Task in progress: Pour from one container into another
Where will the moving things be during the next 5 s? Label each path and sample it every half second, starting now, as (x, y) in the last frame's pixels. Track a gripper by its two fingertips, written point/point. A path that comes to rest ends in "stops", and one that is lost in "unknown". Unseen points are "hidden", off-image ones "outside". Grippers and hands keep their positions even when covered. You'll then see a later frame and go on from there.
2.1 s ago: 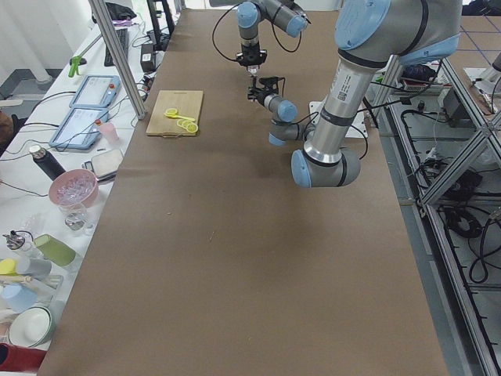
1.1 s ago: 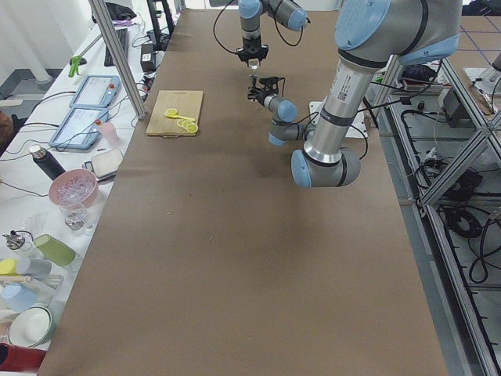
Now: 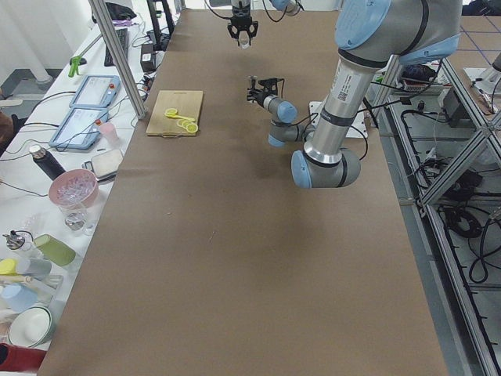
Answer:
small clear glass cup: (244, 42) (236, 33) (228, 25) (226, 22) (229, 26) (228, 27) (226, 28) (223, 29) (224, 33) (226, 37) (228, 42)
steel jigger: (253, 89) (244, 88) (235, 86) (225, 88) (216, 93) (213, 100) (211, 107) (211, 111) (208, 110) (206, 108) (205, 109)
robot's left gripper: (249, 90)/(253, 89) (245, 92)/(248, 91) (233, 89)/(237, 88) (221, 87)/(225, 86) (211, 93)/(214, 93) (206, 101)/(210, 101) (207, 108)/(210, 107) (208, 113)/(212, 112) (208, 111)/(211, 110) (204, 109)/(208, 108) (199, 110)/(202, 109)
robot's right gripper: (251, 47)/(242, 47) (241, 35)/(232, 35) (232, 27)/(224, 28) (233, 29)/(225, 29) (236, 33)/(228, 33) (236, 34)/(228, 34) (232, 34)/(224, 34) (229, 34)/(221, 34) (228, 36)/(221, 36) (228, 43)/(221, 42) (232, 49)/(225, 47)

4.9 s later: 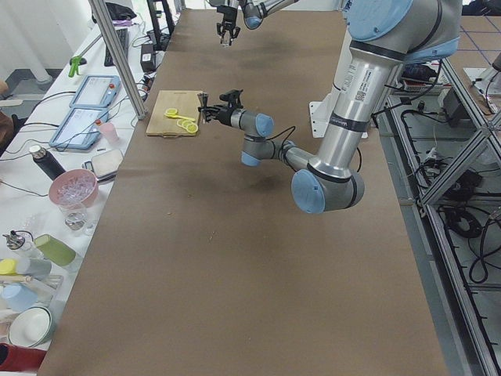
small clear glass cup: (226, 40) (234, 48) (241, 57) (243, 59) (240, 64) (239, 67) stops
steel jigger: (204, 107) (207, 112) (211, 116) (218, 120) (221, 122) (224, 125) (227, 132) (230, 139) (233, 146) (236, 149) (239, 150)
robot's left gripper: (200, 110)/(203, 108) (201, 114)/(203, 111) (207, 119)/(209, 116) (214, 123)/(216, 120) (217, 124)/(218, 121) (221, 129)/(221, 125) (225, 137)/(225, 133) (227, 144)/(227, 140) (229, 150)/(229, 147) (231, 153)/(231, 149) (235, 153)/(235, 149)
robot's right gripper: (231, 47)/(224, 46) (237, 56)/(230, 54) (245, 62)/(238, 60) (246, 65)/(239, 63) (245, 68)/(238, 66) (242, 72)/(236, 70) (241, 74)/(234, 72) (244, 74)/(232, 70) (244, 73)/(231, 69) (242, 67)/(229, 63) (234, 52)/(221, 47)

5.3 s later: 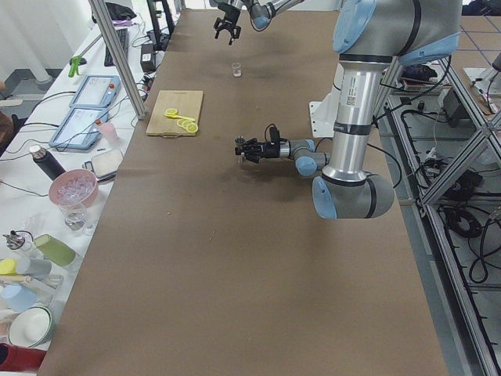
robot's left gripper: (235, 153)/(235, 150) (236, 153)/(236, 150) (236, 153)/(236, 150) (236, 155)/(236, 150) (237, 156)/(237, 147) (241, 156)/(240, 143) (245, 154)/(245, 141) (249, 149)/(249, 135) (249, 139)/(249, 124) (246, 126)/(246, 113) (224, 111)/(228, 100)
robot's right gripper: (230, 47)/(218, 41) (228, 41)/(218, 34) (230, 34)/(223, 26) (237, 22)/(234, 13) (248, 14)/(248, 6) (255, 12)/(256, 5) stops

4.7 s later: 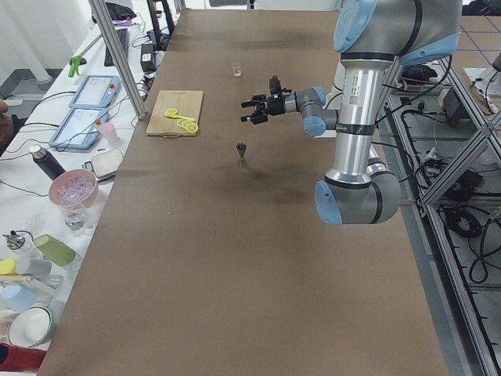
robot's left gripper: (240, 120)/(241, 107) (208, 109)/(215, 101) (184, 129)/(197, 123) (168, 164)/(183, 153) (167, 204)/(178, 184) (197, 241)/(201, 216) (230, 268)/(231, 240) (231, 272)/(236, 244) (227, 274)/(234, 246) (231, 281)/(235, 252) (231, 288)/(234, 258)

